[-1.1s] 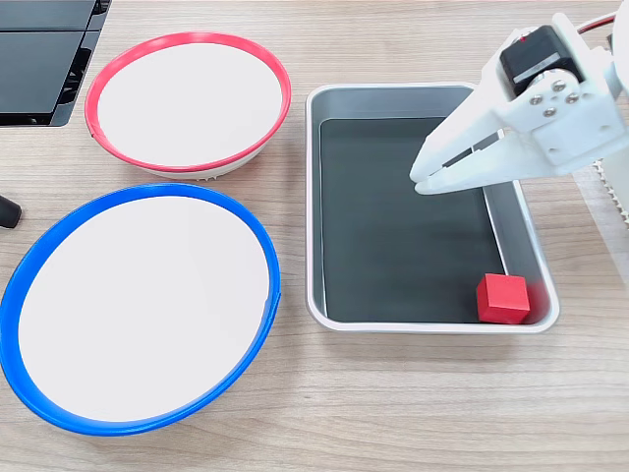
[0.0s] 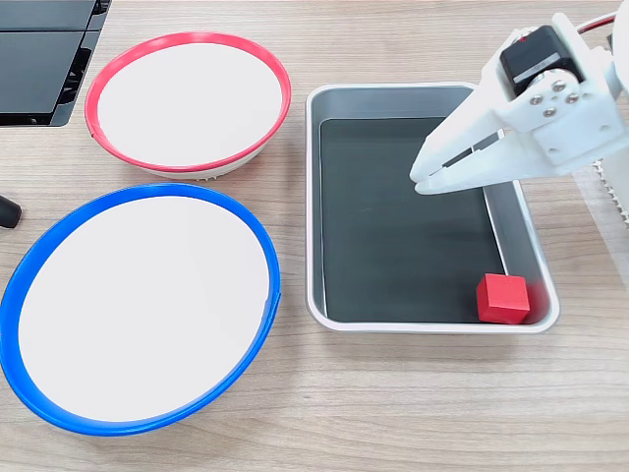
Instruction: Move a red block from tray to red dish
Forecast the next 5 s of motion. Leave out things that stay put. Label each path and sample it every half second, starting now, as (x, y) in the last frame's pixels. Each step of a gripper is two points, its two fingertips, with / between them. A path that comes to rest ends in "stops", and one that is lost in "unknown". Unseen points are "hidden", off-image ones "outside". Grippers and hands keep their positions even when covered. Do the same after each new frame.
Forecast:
red block: (503, 299) (503, 299) (503, 299) (503, 299) (499, 293) (488, 279) (476, 265) (471, 243) (473, 210) (259, 2) (219, 83)
white robot gripper: (412, 178)/(417, 190) (425, 139)/(430, 143) (458, 171)/(448, 153) (504, 250)/(469, 202) (524, 296)/(478, 233) (505, 291)/(468, 236) (486, 285)/(458, 240) (474, 269)/(454, 228) (471, 236)/(460, 193) outside outside

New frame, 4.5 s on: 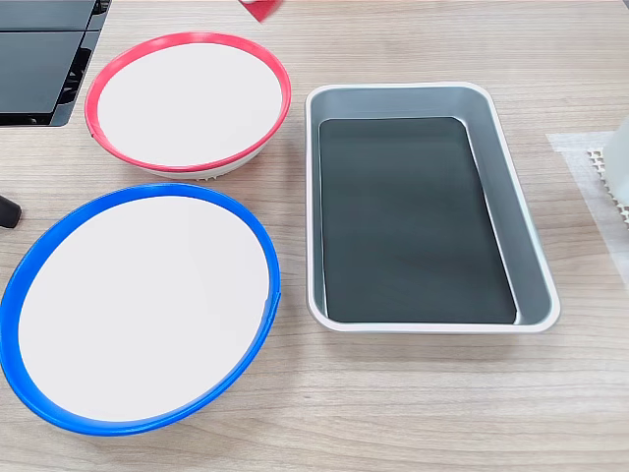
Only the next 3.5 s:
red block: (259, 2) (219, 83) (189, 144) (200, 129) stops
white robot gripper: outside outside (145, 183)/(200, 141) outside (356, 125)/(359, 140) (399, 158)/(402, 170) (405, 163)/(409, 174) (410, 166)/(414, 178)

